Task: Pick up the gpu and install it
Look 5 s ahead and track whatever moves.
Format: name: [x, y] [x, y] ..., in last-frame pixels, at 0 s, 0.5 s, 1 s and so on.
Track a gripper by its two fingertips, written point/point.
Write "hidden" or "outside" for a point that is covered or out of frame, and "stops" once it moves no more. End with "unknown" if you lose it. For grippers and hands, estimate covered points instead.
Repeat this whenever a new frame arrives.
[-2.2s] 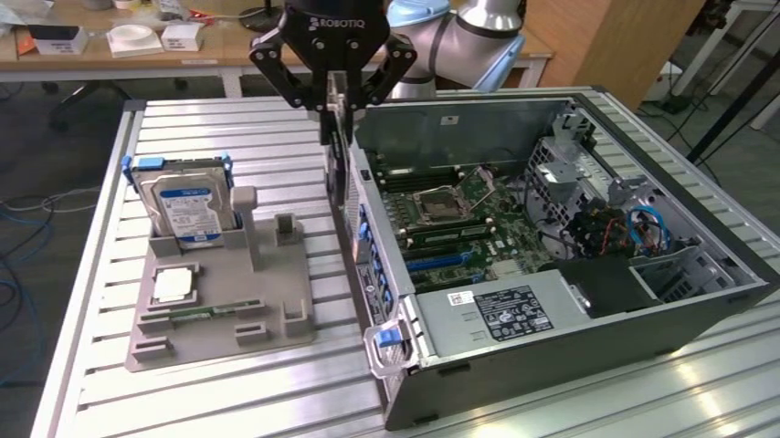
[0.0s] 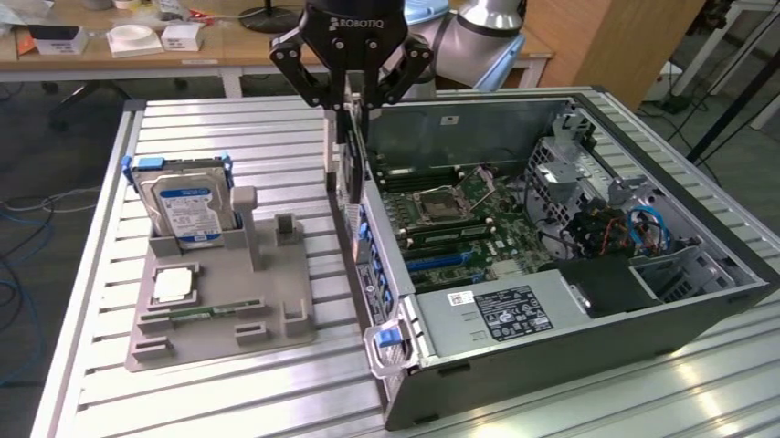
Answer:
graphics card: [353, 142] [357, 142] [361, 141] [367, 141] [373, 141] [379, 140] [384, 140] [390, 139] [396, 139] [403, 138] [410, 137]
gripper: [358, 139]/[341, 140] [362, 139]/[345, 139] [366, 138]/[349, 139] [371, 138]/[354, 138] [377, 137]/[360, 138] [381, 137]/[364, 138] [384, 137]/[367, 138] [391, 136]/[374, 137] [399, 136]/[383, 136] [406, 135]/[391, 136] [414, 134]/[398, 135]

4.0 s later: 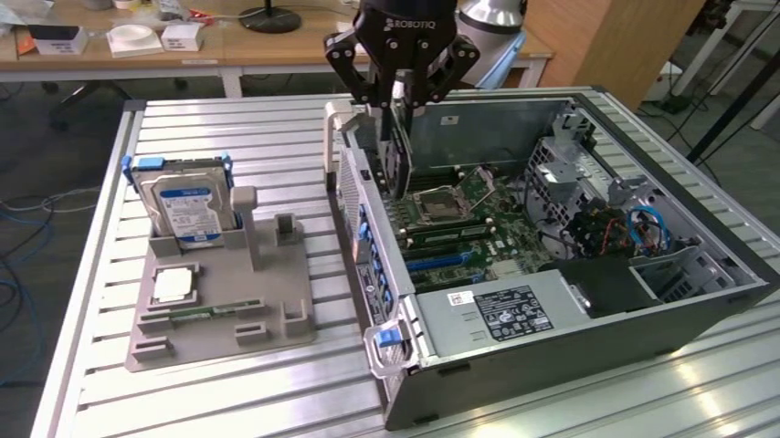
graphics card: [396, 139] [403, 138] [410, 137] [418, 137] [425, 136] [432, 136] [440, 135] [447, 135] [454, 134] [461, 134] [468, 133]
gripper: [399, 136]/[383, 136] [406, 135]/[391, 136] [414, 134]/[398, 135] [421, 134]/[406, 135] [429, 133]/[413, 134] [436, 133]/[421, 133] [443, 132]/[428, 133] [451, 132]/[436, 132] [458, 131]/[443, 132] [466, 130]/[451, 131] [473, 130]/[458, 130]

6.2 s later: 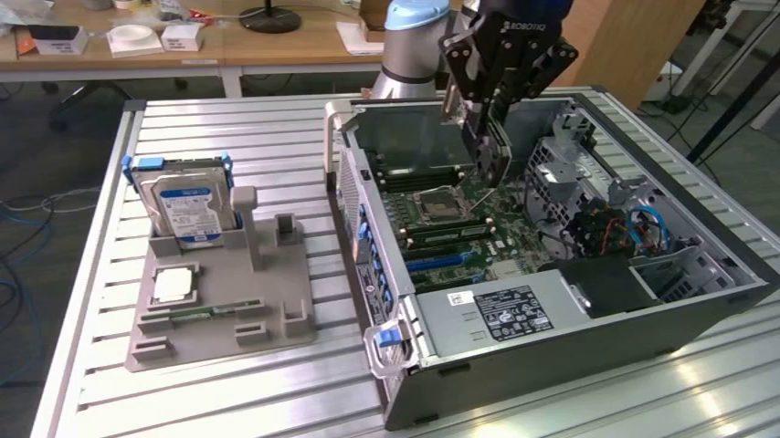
gripper: [489, 129]/[475, 129] [496, 128]/[482, 129] [502, 128]/[488, 128] stops

